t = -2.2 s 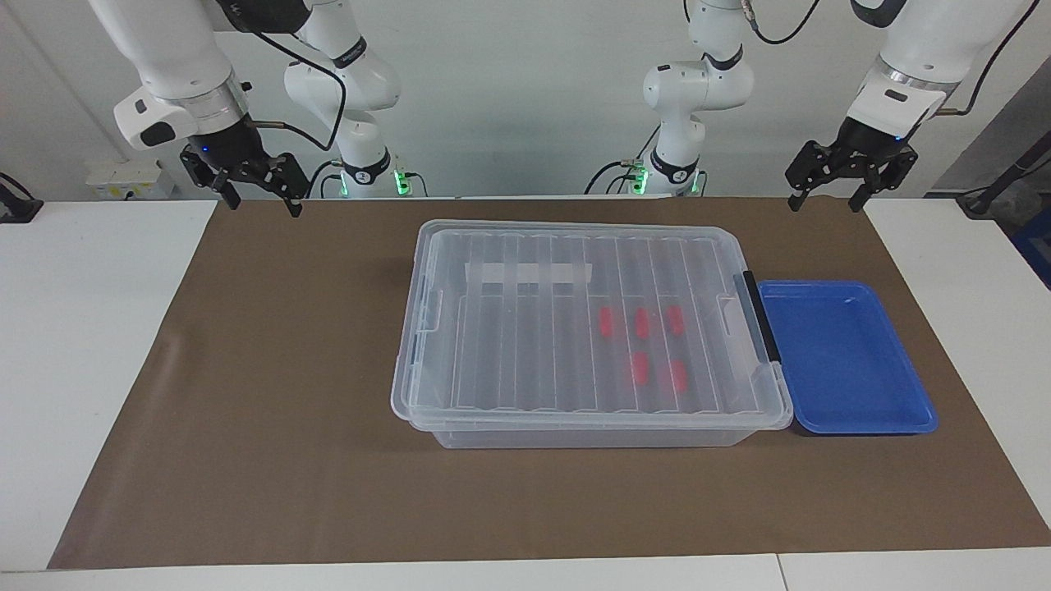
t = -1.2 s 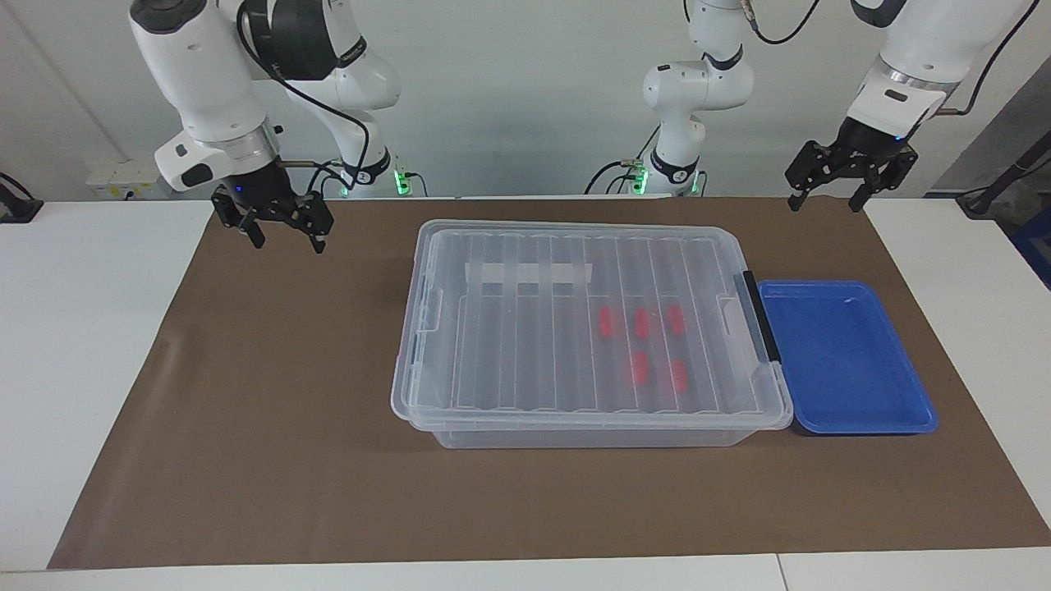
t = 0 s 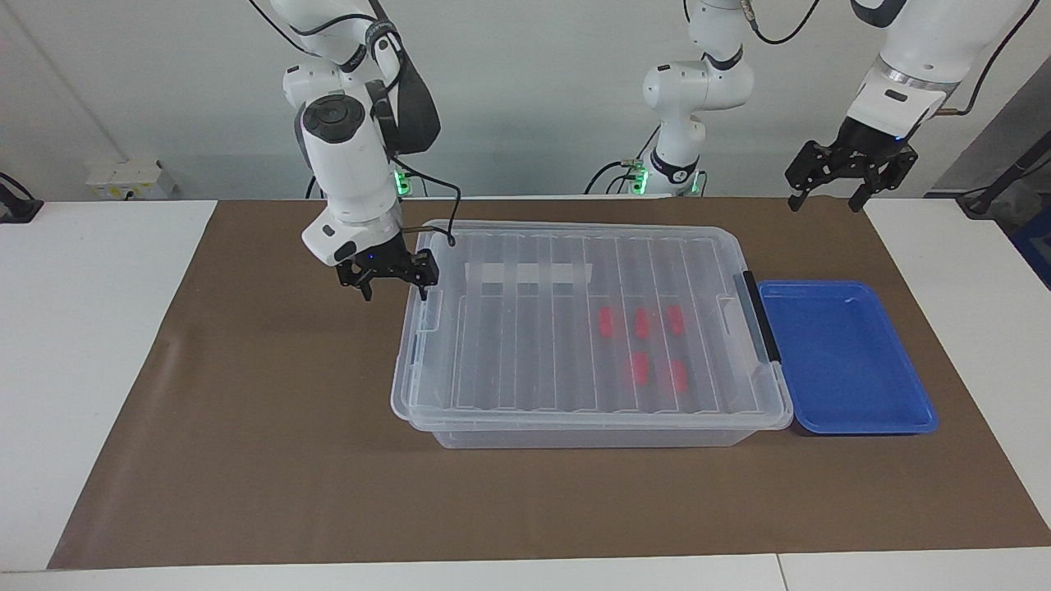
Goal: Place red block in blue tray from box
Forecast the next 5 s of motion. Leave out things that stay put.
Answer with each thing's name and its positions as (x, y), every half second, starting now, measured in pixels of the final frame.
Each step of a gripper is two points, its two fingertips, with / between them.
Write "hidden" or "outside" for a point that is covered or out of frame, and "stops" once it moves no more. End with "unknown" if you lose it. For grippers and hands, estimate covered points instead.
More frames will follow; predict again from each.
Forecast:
clear plastic box lid: (586, 318) (586, 318) (575, 317) (535, 317) (498, 317) (460, 315) (443, 314) stops
robot's left gripper: (798, 206)/(854, 206) (798, 206)/(854, 206) (798, 206)/(854, 206) (798, 206)/(854, 206) (798, 206)/(854, 206) (795, 206)/(852, 206) (763, 236)/(815, 231) (678, 314)/(726, 303) (667, 345)/(710, 334) (654, 372)/(695, 361) (665, 383)/(708, 372)
robot's right gripper: (371, 297)/(422, 297) (370, 295)/(421, 292) (357, 300)/(409, 293) (316, 309)/(368, 299) (281, 311)/(334, 299) (245, 311)/(297, 295) (235, 310)/(287, 292) (240, 271)/(295, 260) (264, 223)/(321, 225) (255, 202)/(315, 206) (256, 205)/(315, 210)

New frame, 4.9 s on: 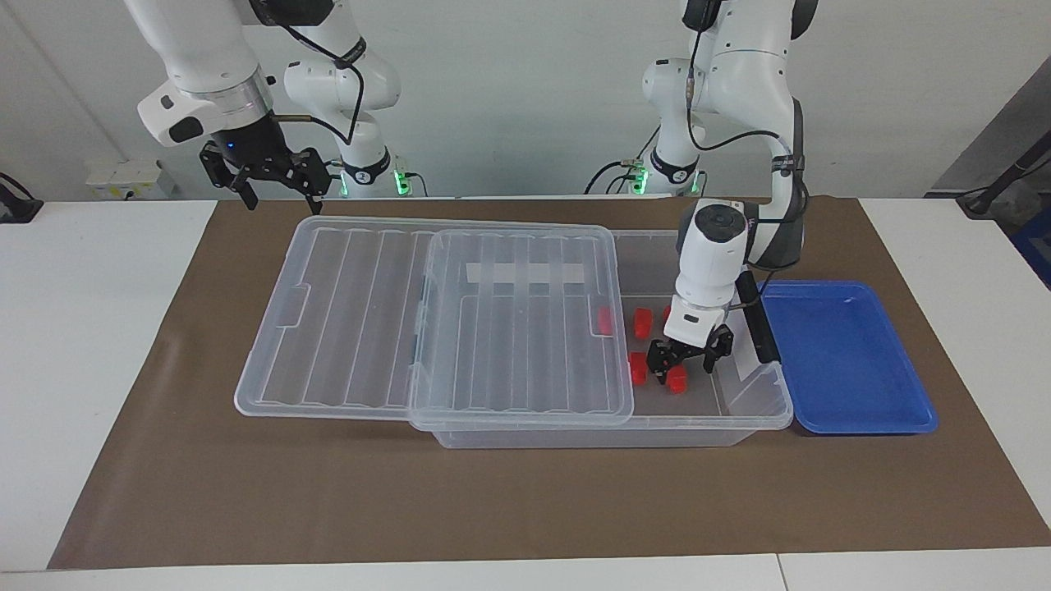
red block: (677, 378) (677, 378) (678, 378) (685, 376) (704, 356) (757, 336) (830, 331) (859, 347) (838, 351) (825, 352) (811, 354)
robot's left gripper: (664, 382)/(707, 372) (662, 386)/(705, 376) (667, 388)/(698, 380) (674, 387)/(690, 384) (695, 367)/(712, 361) (736, 334)/(754, 328) (836, 332)/(856, 330) (846, 352)/(865, 351) (830, 355)/(848, 353) (815, 357)/(831, 356) (802, 359)/(818, 359)
robot's right gripper: (256, 205)/(315, 210) (256, 205)/(316, 210) (256, 205)/(316, 210) (260, 204)/(320, 209) (260, 204)/(320, 208) (248, 204)/(308, 210) (243, 204)/(302, 211) (243, 215)/(288, 220) (244, 255)/(247, 255) (243, 290)/(244, 290) (239, 331)/(240, 331)

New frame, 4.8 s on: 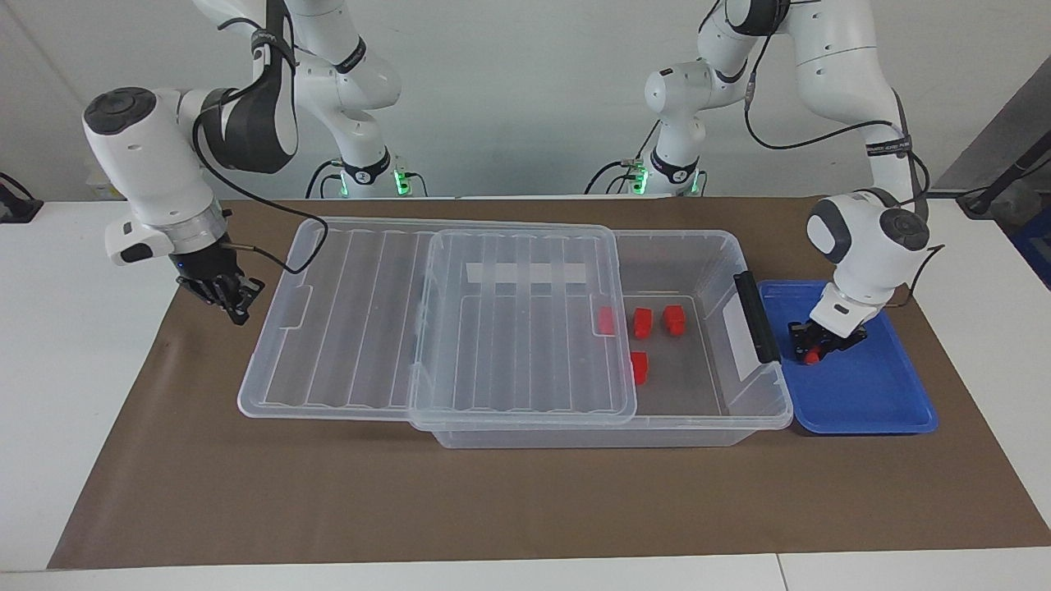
clear plastic box lid: (447, 314) (447, 314) (454, 314) (486, 315) (525, 316) (561, 317) (576, 317) (585, 318) stops
robot's left gripper: (803, 358)/(819, 358) (802, 360)/(819, 360) (791, 358)/(829, 359) (804, 347)/(852, 350) (809, 318)/(863, 324) (777, 311)/(833, 321) (782, 282)/(841, 292) (787, 260)/(847, 269) (788, 252)/(847, 261) (785, 251)/(844, 261) (778, 250)/(837, 261)
robot's right gripper: (241, 321)/(241, 322) (242, 336)/(242, 336) (262, 336)/(263, 337) (293, 336)/(293, 336) (331, 333)/(332, 333) (376, 325)/(376, 325) (393, 321)/(393, 320) (399, 319)/(400, 319) (387, 309)/(388, 309) (325, 296)/(336, 296) (240, 248)/(292, 255)

